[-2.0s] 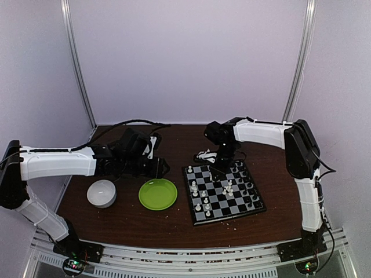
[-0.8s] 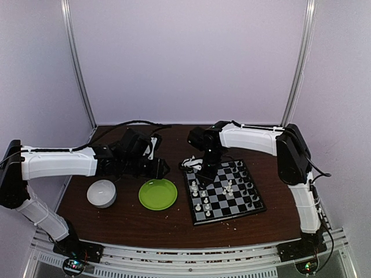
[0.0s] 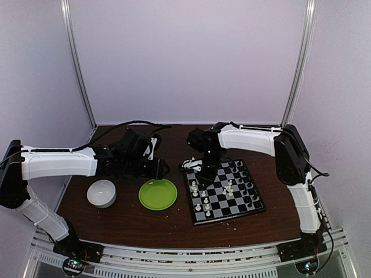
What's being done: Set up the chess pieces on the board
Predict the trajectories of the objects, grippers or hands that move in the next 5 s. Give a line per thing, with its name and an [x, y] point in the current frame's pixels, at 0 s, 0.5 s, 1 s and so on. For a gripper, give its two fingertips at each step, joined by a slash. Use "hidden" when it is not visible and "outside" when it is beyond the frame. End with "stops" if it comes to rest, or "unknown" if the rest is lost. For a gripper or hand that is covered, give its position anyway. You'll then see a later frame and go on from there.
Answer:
white pawn: [230, 182] [230, 182] [230, 182] [230, 182] [229, 179] [221, 173] [204, 178] [200, 180] stops
left gripper: [170, 168]/[166, 172] [171, 168]/[167, 172] [172, 169]/[169, 173] [172, 169]/[169, 173] [172, 169]/[169, 173] [172, 169]/[168, 173] [170, 168]/[167, 172] [169, 168]/[166, 172] [169, 169]/[166, 173] [169, 169]/[166, 173] [179, 159]/[175, 164]
right gripper: [201, 185]/[205, 186] [209, 182]/[215, 184] [230, 175]/[237, 177] [228, 179]/[234, 181] [227, 178]/[231, 179] [219, 172]/[223, 173] [202, 176]/[206, 177] [198, 178]/[202, 179] [197, 178]/[202, 180] [197, 178]/[202, 180] [222, 163]/[227, 165]

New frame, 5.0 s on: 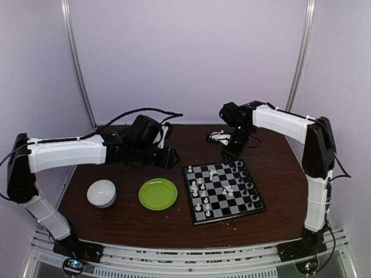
white bishop: [211, 176] [211, 176] [211, 176] hidden hidden hidden hidden [216, 160] [218, 164] hidden hidden
left gripper: [180, 158]/[176, 163] [210, 156]/[207, 161] [217, 173]/[210, 174] [214, 178]/[208, 179] [214, 178]/[209, 179] [213, 178]/[209, 178] [213, 171]/[209, 173] [217, 160]/[214, 163] [218, 165]/[215, 167] stops
right gripper: [224, 162]/[229, 164] [241, 161]/[246, 162] [248, 152]/[251, 155] [248, 152]/[250, 156] [247, 152]/[250, 156] [246, 154]/[248, 158] [245, 156]/[247, 160] [251, 160]/[252, 168] [232, 164]/[235, 170] [225, 165]/[227, 171] [219, 166]/[222, 172]

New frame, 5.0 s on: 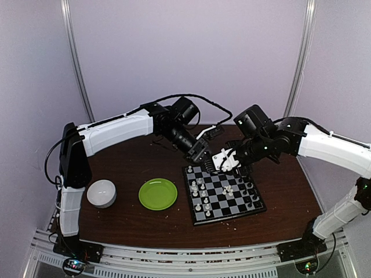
white bishop: hidden [217, 167] [224, 158] hidden hidden hidden [218, 152] [189, 158] [190, 169] [191, 175] [192, 179]
left gripper: [217, 166]/[213, 168] [212, 167]/[208, 170] [200, 156]/[197, 160] [213, 155]/[210, 160] [226, 153]/[223, 159] [227, 152]/[224, 155] [219, 150]/[217, 153] [191, 156]/[187, 158] [192, 167]/[188, 169] [194, 174]/[189, 174] [194, 176]/[190, 177]
right gripper: [219, 166]/[222, 172] [218, 166]/[220, 170] [224, 157]/[225, 160] [224, 156]/[225, 160] [224, 156]/[225, 160] [225, 155]/[226, 160] [233, 156]/[233, 165] [246, 160]/[245, 174] stops

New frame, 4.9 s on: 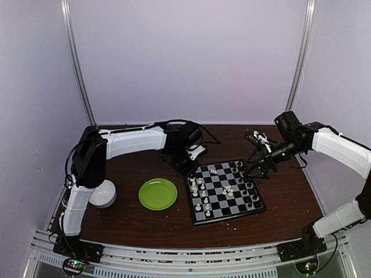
left gripper: [194, 176]/[190, 177] [195, 178]/[190, 178] [195, 176]/[189, 176] [195, 167]/[188, 168] [209, 167]/[201, 169] [216, 169]/[207, 171] [217, 171]/[209, 173] [216, 172]/[208, 174] [215, 173]/[208, 175] [214, 173]/[210, 175] [209, 170]/[207, 174]
right gripper: [245, 162]/[243, 175] [245, 163]/[243, 176] [246, 163]/[244, 176] [248, 159]/[246, 172] [254, 155]/[256, 160] [256, 155]/[258, 158] [253, 161]/[255, 164] [252, 163]/[254, 166] [252, 164]/[254, 167] [252, 163]/[254, 166] [254, 150]/[256, 153]

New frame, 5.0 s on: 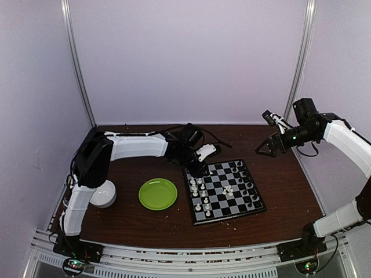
white chess piece: [209, 173] [209, 145] [214, 147] [217, 147] hidden hidden [224, 144] [227, 153] [217, 173] hidden hidden
left gripper: [209, 172]/[207, 175] [209, 144]/[207, 148] [214, 146]/[212, 150] [217, 147]/[216, 151] [218, 147]/[217, 151] [218, 147]/[219, 152] [210, 149]/[211, 154] [181, 144]/[178, 148] [155, 141]/[151, 146] [152, 146]/[148, 150] [150, 149]/[146, 154]
right gripper: [255, 151]/[257, 153] [245, 141]/[245, 146] [230, 143]/[232, 148] [220, 144]/[222, 150] [217, 145]/[220, 149] [217, 145]/[219, 148] [224, 142]/[226, 145] [228, 151]/[230, 154] [215, 176]/[218, 179] [205, 190]/[209, 193] [198, 202]/[202, 204]

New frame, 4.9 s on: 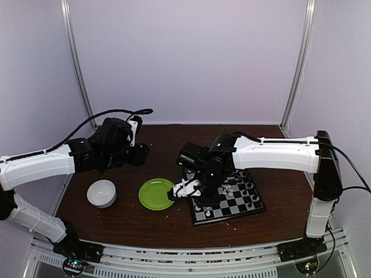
left gripper: [150, 149]/[146, 153] [151, 152]/[148, 156] [152, 153]/[149, 157] [153, 153]/[149, 158] [154, 153]/[150, 158] [155, 153]/[151, 158] stops

